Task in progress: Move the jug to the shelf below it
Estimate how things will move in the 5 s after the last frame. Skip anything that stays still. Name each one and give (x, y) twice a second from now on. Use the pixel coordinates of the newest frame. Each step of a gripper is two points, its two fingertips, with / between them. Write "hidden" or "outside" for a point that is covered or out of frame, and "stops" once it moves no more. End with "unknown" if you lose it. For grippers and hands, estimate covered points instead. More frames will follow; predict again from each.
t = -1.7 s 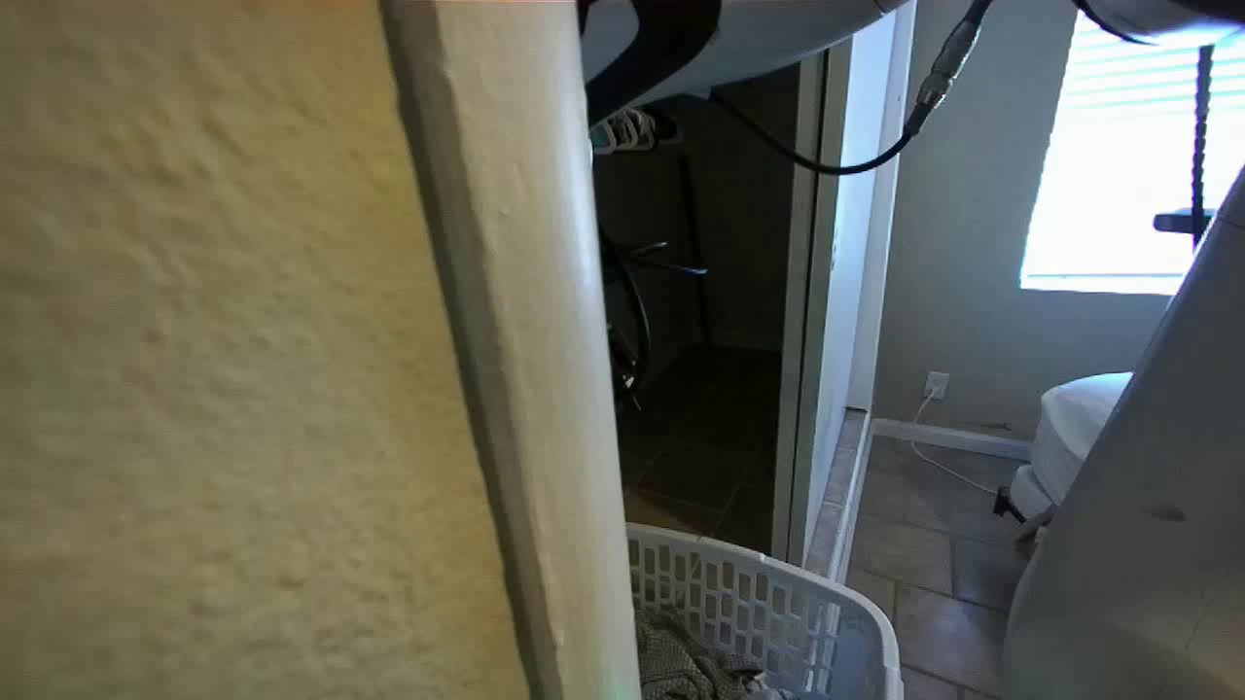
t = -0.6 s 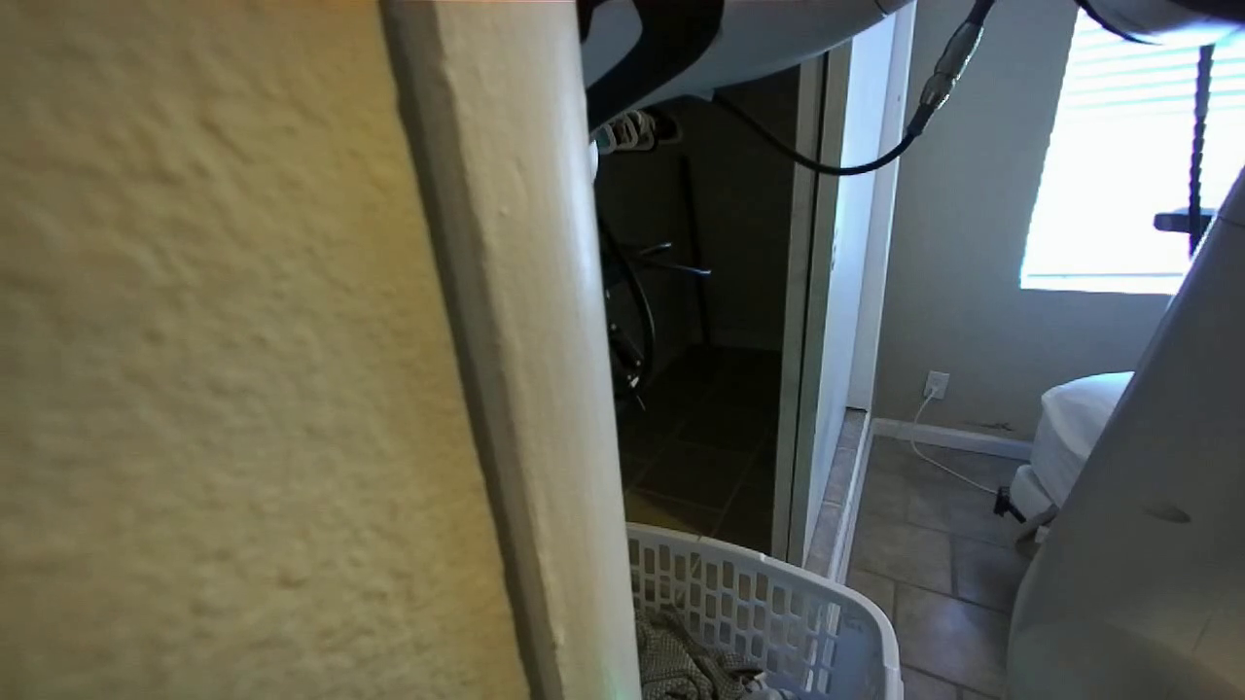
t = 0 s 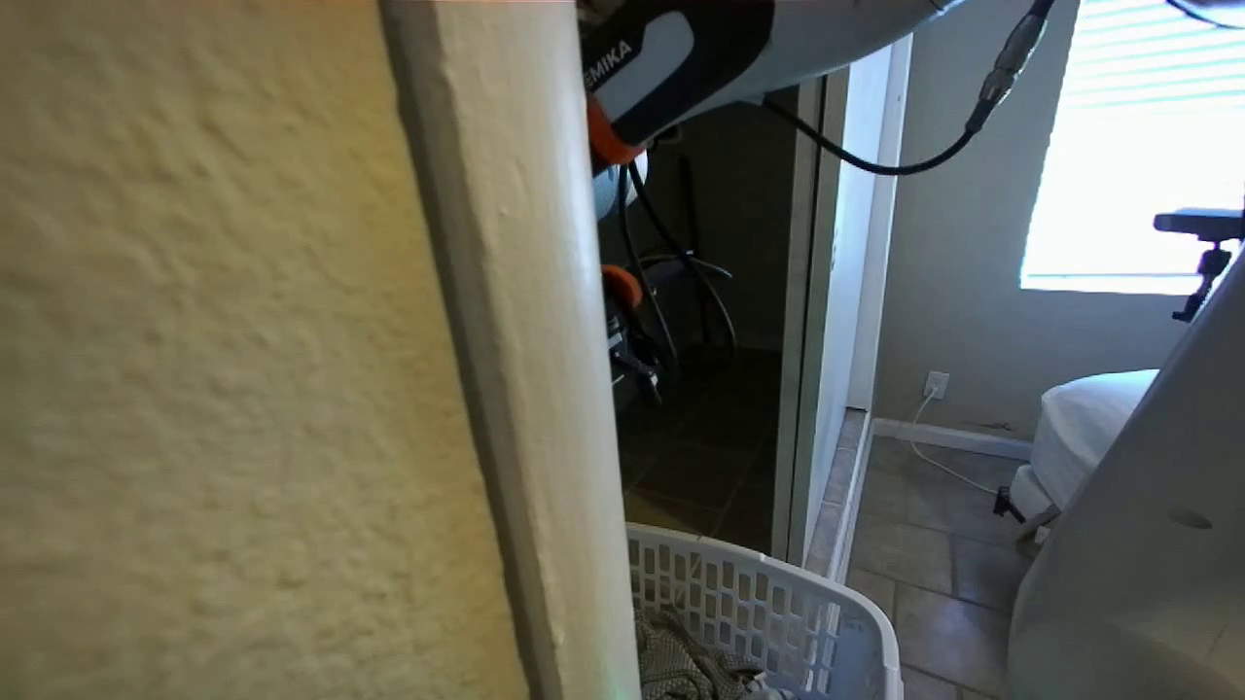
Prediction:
robot gripper: (510, 412)/(572, 424) (486, 334)/(547, 341) (462, 257)/(522, 257) (441, 185)/(499, 181) (430, 145)/(488, 141) (416, 119)/(475, 115) (392, 84)/(450, 80) (368, 42)/(426, 39) outside outside outside

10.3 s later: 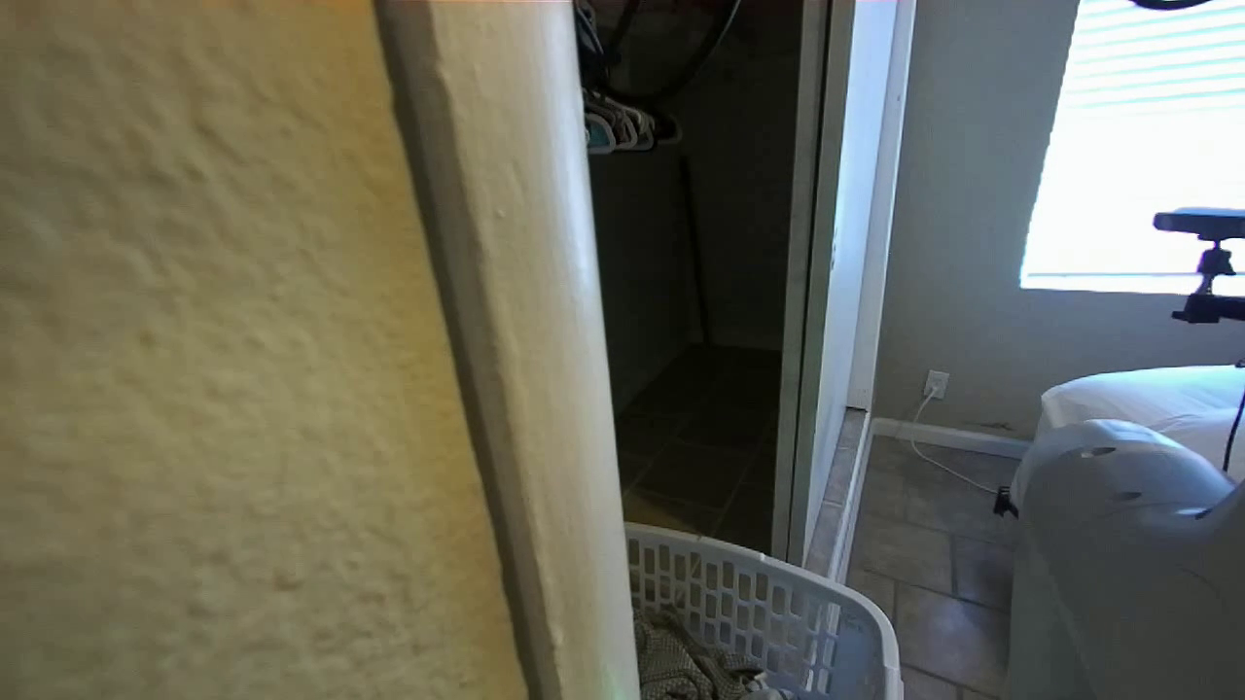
robot gripper: outside outside (436, 49)/(451, 49) (444, 97)/(460, 97) (446, 146)/(462, 146) (427, 184)/(443, 184) (400, 200)/(415, 200) (382, 202)/(398, 202) (370, 197)/(391, 197) (358, 192)/(398, 192) (354, 191)/(404, 191)

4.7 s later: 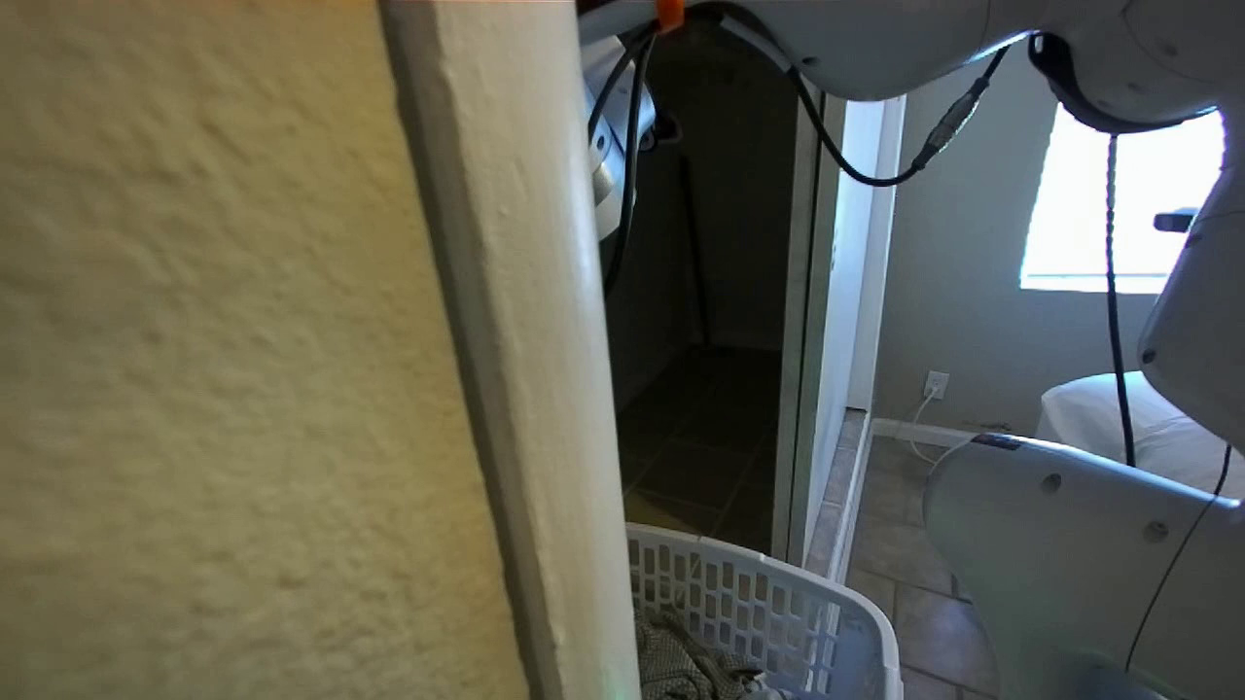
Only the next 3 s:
robot gripper: (354, 191)/(401, 191) (354, 191)/(405, 191) (356, 192)/(410, 192) (370, 195)/(425, 195) (395, 173)/(453, 173) (436, 101)/(497, 101) (467, 49)/(529, 49)

